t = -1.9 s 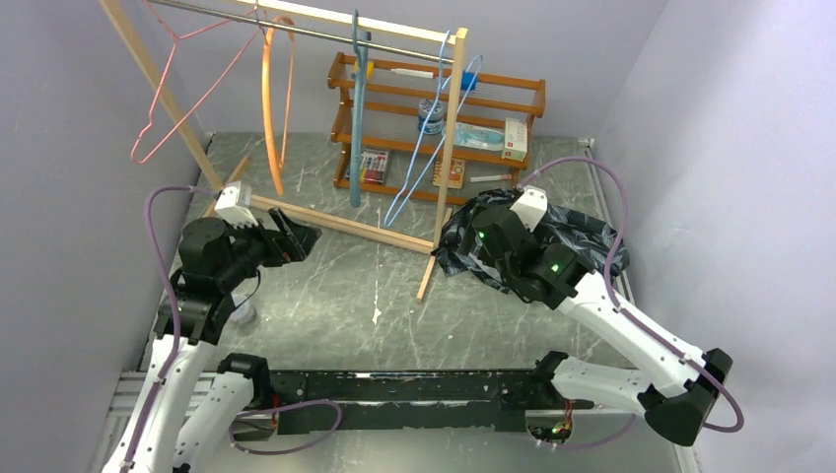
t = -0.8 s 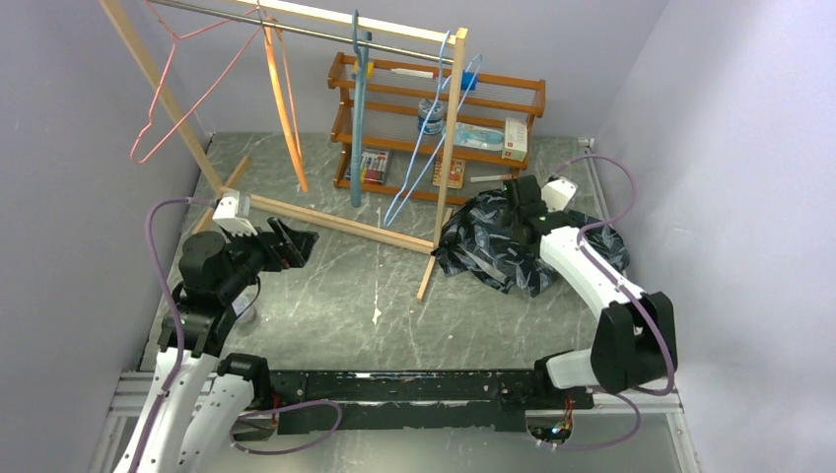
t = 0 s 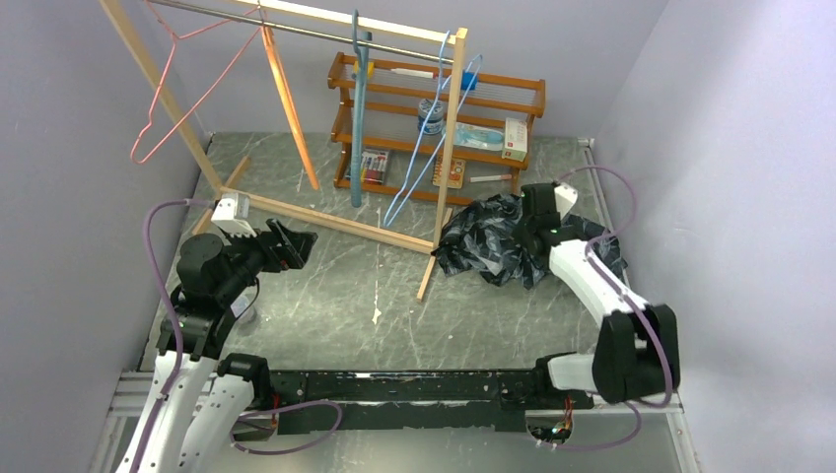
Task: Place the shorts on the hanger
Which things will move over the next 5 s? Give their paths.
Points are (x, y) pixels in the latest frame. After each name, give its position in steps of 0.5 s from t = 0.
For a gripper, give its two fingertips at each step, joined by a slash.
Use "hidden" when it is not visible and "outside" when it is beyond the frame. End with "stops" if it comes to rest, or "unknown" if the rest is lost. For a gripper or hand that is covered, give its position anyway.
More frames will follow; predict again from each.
dark patterned shorts: (517, 240) (510, 227) (495, 247) (463, 283) (432, 318) (414, 325) (413, 325) (411, 325) (400, 327) stops
robot's left gripper: (282, 234)/(314, 234) (282, 235)/(314, 234) (282, 235)/(314, 234) (293, 244)/(322, 238) (303, 247)/(328, 242) (306, 248)/(331, 243) (338, 271)/(359, 268) (362, 287)/(383, 285) (365, 275)/(374, 274) (349, 269)/(372, 266) (384, 289)/(395, 289)
robot's right gripper: (522, 235)/(522, 235) (542, 198)/(542, 198) (516, 214)/(516, 214) (463, 254)/(463, 254) (388, 303)/(388, 303) (399, 298)/(424, 292) (457, 266)/(487, 274) (455, 273)/(458, 274) (413, 272)/(414, 271) (406, 336)/(418, 330) (439, 290)/(463, 289)

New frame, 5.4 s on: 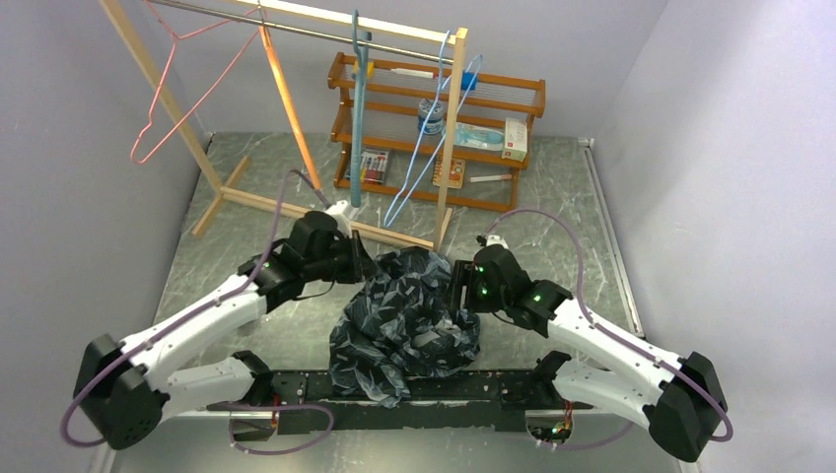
dark patterned shorts: (402, 325) (398, 324) (392, 312) (379, 277) (377, 261) (395, 276) (405, 285) (398, 282) (397, 278) (400, 272) (452, 279)
light blue wire hanger: (432, 135) (432, 135) (432, 135) (430, 139) (429, 141) (433, 138) (440, 129) (433, 138) (429, 142) (427, 144) (444, 120)
robot's left gripper: (379, 271)/(379, 271) (365, 259)/(365, 259) (359, 253)/(359, 253) (340, 194)/(341, 194) (344, 229)/(345, 229) (368, 278)/(380, 283) (358, 284)/(378, 289) (359, 291)/(374, 305) (367, 299)/(369, 329) (358, 301)/(358, 301) (345, 264)/(345, 264)
robot's right gripper: (443, 298)/(466, 299) (435, 283)/(455, 286) (438, 266)/(438, 266) (481, 200)/(481, 200) (479, 225)/(479, 225) (521, 246)/(521, 246) (513, 238)/(513, 238) (508, 229)/(508, 229) (511, 215)/(511, 215) (517, 216)/(517, 216) (569, 195)/(569, 195)

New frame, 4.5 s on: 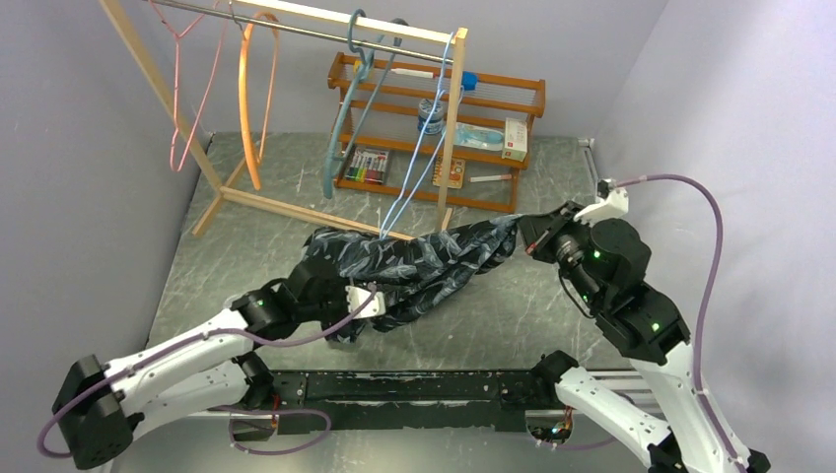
dark patterned shorts: (400, 272) (456, 280) (431, 315) (425, 323) (425, 322) (426, 321) (426, 321) (426, 321) (426, 321) (422, 319) (419, 313)
light blue wire hanger: (427, 144) (445, 119) (430, 143) (443, 121) (442, 124) (444, 121) (432, 140) (442, 124) (441, 126) (436, 135) (429, 141)
robot's left gripper: (358, 298)/(358, 299) (344, 262)/(344, 263) (363, 281)/(364, 283) (356, 257)/(377, 282) (337, 256)/(361, 276) (324, 254)/(350, 272) (320, 253)/(347, 270) (319, 253)/(346, 270) (319, 253)/(346, 269) (322, 255)/(347, 269) (344, 264)/(368, 275)
robot's right gripper: (519, 216)/(519, 216) (572, 192)/(572, 192) (482, 219)/(487, 220) (438, 288)/(460, 284) (407, 352)/(426, 338) (399, 372)/(416, 354) (401, 374)/(415, 358) (410, 375)/(426, 356) (405, 378)/(420, 358) (416, 353)/(421, 348) (416, 278)/(420, 277)

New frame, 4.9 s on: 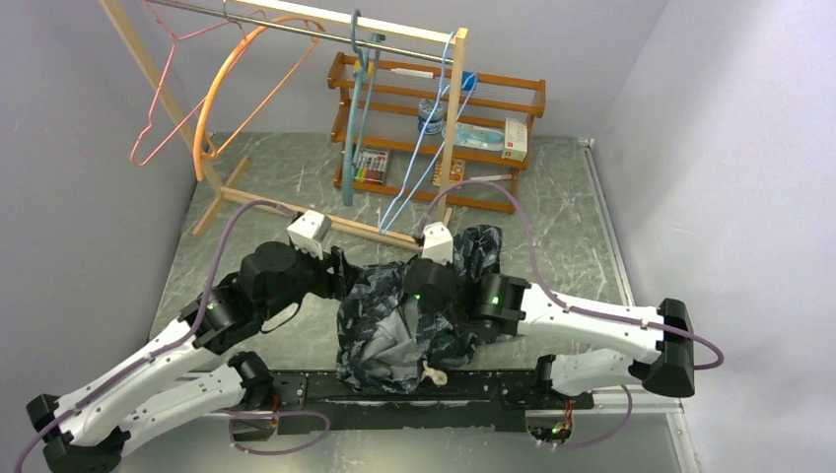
light blue wire hanger: (428, 142) (433, 137) (437, 132) (443, 123) (440, 127) (437, 130) (435, 125) (418, 118) (382, 163) (347, 208) (339, 242)
robot's left gripper: (338, 259)/(362, 270) (345, 251)/(369, 263) (332, 188)/(357, 206) (390, 147)/(411, 172) (408, 137)/(431, 159) (416, 147)/(433, 161) (426, 156)/(426, 157) (400, 148)/(401, 149) (371, 163)/(371, 164) (316, 230)/(317, 230) (303, 291)/(304, 292)
robot's right gripper: (417, 288)/(421, 286) (424, 241)/(428, 240) (428, 243)/(432, 242) (432, 247)/(436, 247) (436, 249)/(440, 249) (439, 250)/(442, 250) (440, 252)/(444, 252) (438, 252)/(442, 251) (438, 252)/(442, 251) (438, 248)/(442, 248) (449, 235)/(453, 235)

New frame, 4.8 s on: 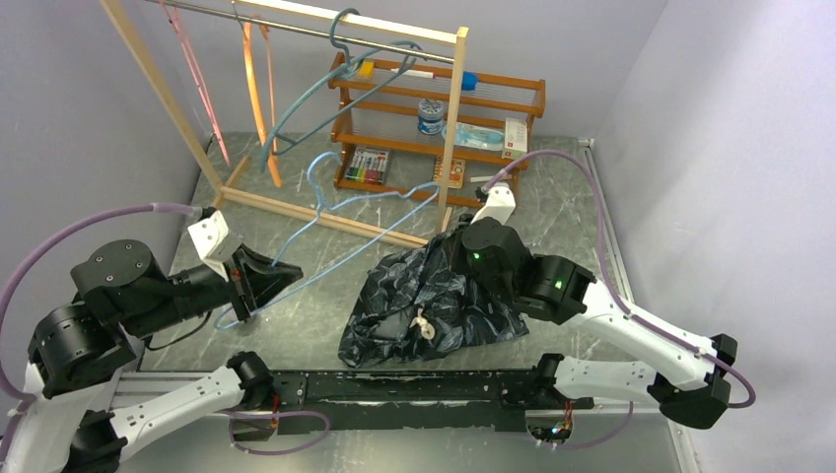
dark patterned shorts: (427, 303) (429, 301) (432, 299) (434, 297) (430, 300) (429, 301) (433, 300) (435, 302) (439, 304) (444, 306) (452, 307)
light blue wire hanger: (332, 236) (347, 249) (361, 261) (375, 271) (383, 276) (388, 279) (389, 276) (390, 279) (388, 286) (393, 280) (402, 267)
robot's left gripper: (303, 270)/(304, 271) (316, 305)/(316, 306) (328, 303)/(328, 304) (351, 293)/(351, 293) (366, 293)/(367, 294) (368, 296)/(368, 297) (368, 292)/(368, 293) (366, 293)/(366, 294) (364, 297)/(364, 298) (361, 282)/(365, 296) (307, 253)/(321, 261)
robot's right gripper: (445, 241)/(449, 241) (450, 230)/(454, 230) (448, 229)/(452, 230) (423, 234)/(426, 234) (405, 246)/(409, 243) (397, 254)/(404, 244) (399, 255)/(408, 236) (407, 274)/(419, 222) (396, 284)/(399, 241) (395, 275)/(395, 274) (422, 252)/(422, 251)

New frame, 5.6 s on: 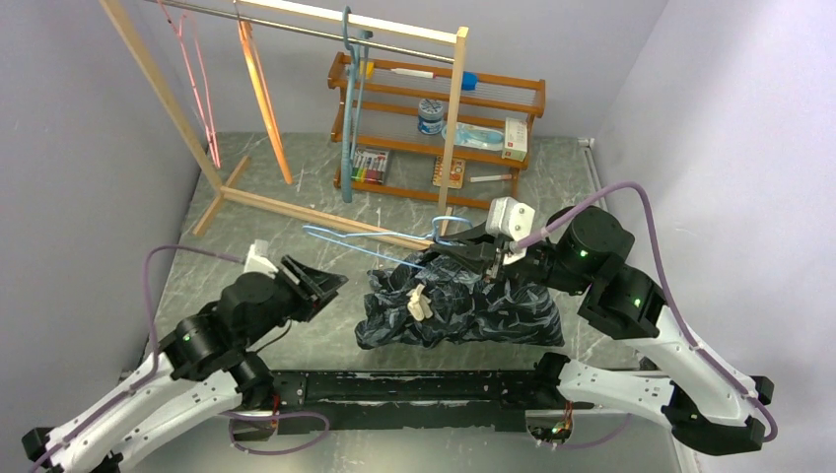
dark patterned shorts: (455, 304) (456, 306) (457, 306) (450, 302) (442, 298) (434, 294) (424, 302) (415, 312) (408, 321) (402, 323) (398, 324)
light blue wire hanger: (415, 253) (412, 260) (411, 261) (410, 263) (408, 266) (406, 268) (396, 271) (390, 280) (385, 287) (374, 274) (367, 265)
robot's left gripper: (336, 290)/(345, 277) (362, 302)/(371, 282) (374, 315)/(382, 298) (353, 277)/(353, 277) (316, 241)/(317, 241) (323, 224)/(323, 224) (340, 217)/(355, 220) (348, 231)/(360, 259) (373, 259)/(376, 281) (366, 267)/(366, 268) (356, 258)/(356, 258)
robot's right gripper: (431, 241)/(432, 240) (429, 248)/(429, 247) (429, 250)/(429, 249) (433, 254)/(433, 253) (438, 268)/(439, 267) (420, 267)/(420, 267) (396, 267)/(396, 266) (389, 279)/(389, 278) (384, 277)/(384, 277) (397, 276)/(398, 267) (435, 265)/(436, 262)

